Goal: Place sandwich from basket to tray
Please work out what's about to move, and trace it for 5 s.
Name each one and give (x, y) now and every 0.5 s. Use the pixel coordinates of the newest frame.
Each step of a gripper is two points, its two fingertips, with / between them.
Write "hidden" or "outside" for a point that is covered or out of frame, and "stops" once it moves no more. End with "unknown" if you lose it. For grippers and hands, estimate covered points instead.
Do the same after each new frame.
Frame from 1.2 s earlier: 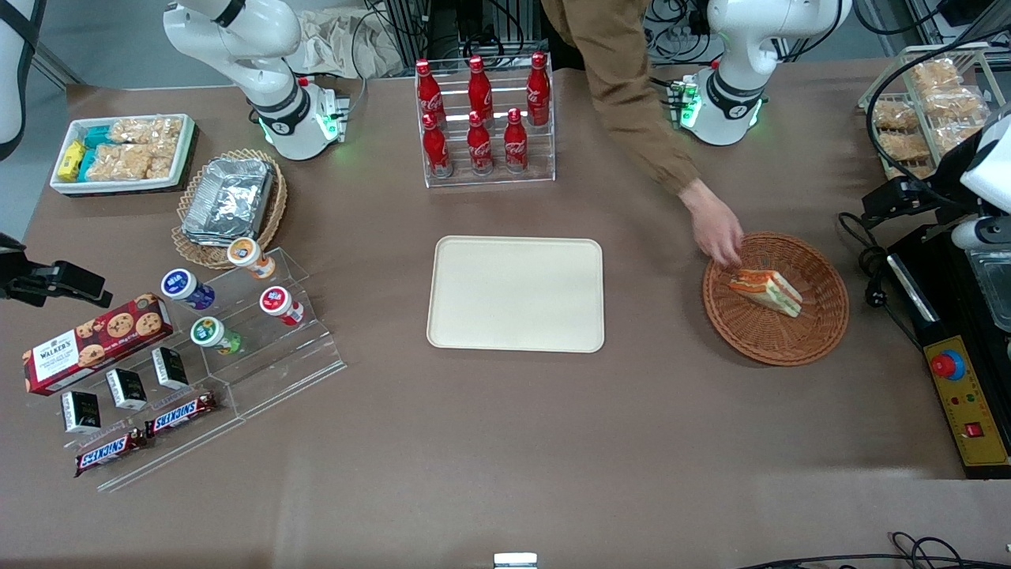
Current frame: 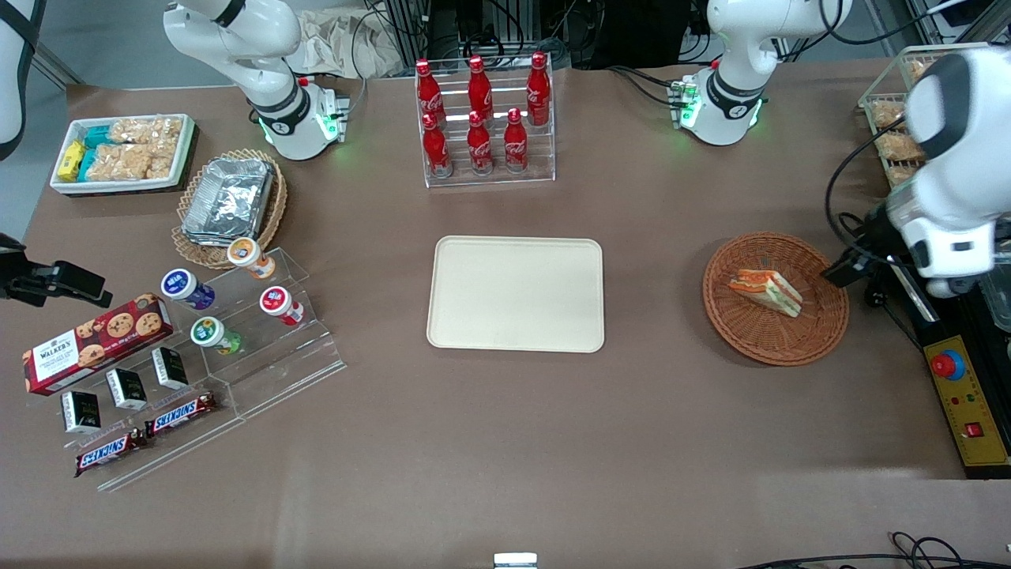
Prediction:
wrapped triangular sandwich: (766, 291) (766, 291) (766, 291) (766, 292) (771, 291) (773, 274) (773, 254) (673, 261) (601, 284) (584, 294) (578, 297)
gripper: (830, 278)/(859, 238) (788, 300)/(799, 261) (768, 309)/(775, 272) (765, 303)/(769, 284) (772, 297)/(774, 289) (799, 270)/(805, 261) (776, 232)/(787, 227) (665, 221)/(677, 221) (581, 256)/(591, 257) (569, 274)/(578, 275) (563, 282)/(571, 282)

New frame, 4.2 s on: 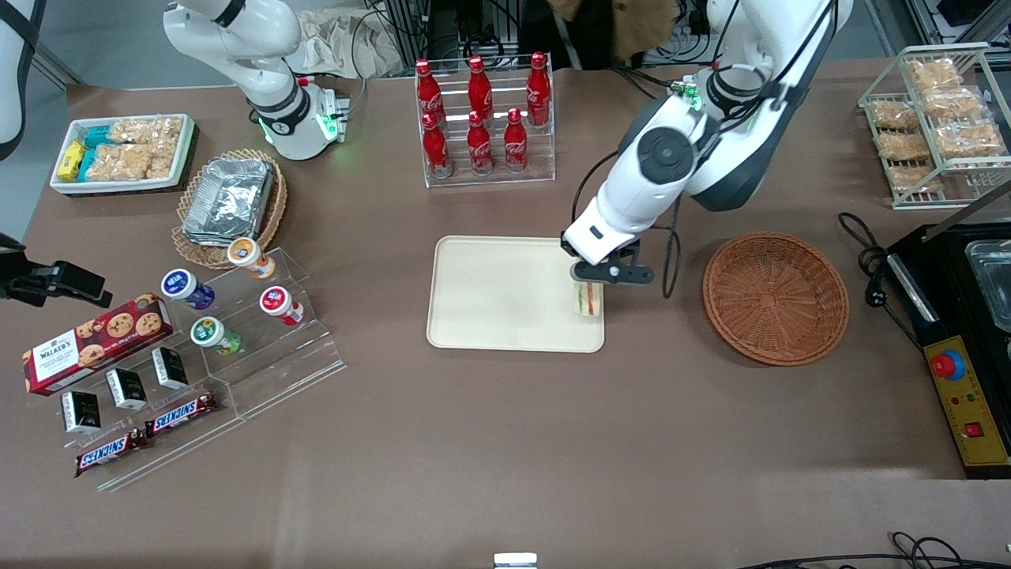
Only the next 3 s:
gripper: (579, 261)/(588, 262) (568, 278)/(576, 279) (562, 282)/(573, 283) (551, 282)/(590, 284) (548, 291)/(593, 287) (631, 267)/(685, 245) (830, 206)/(899, 194)

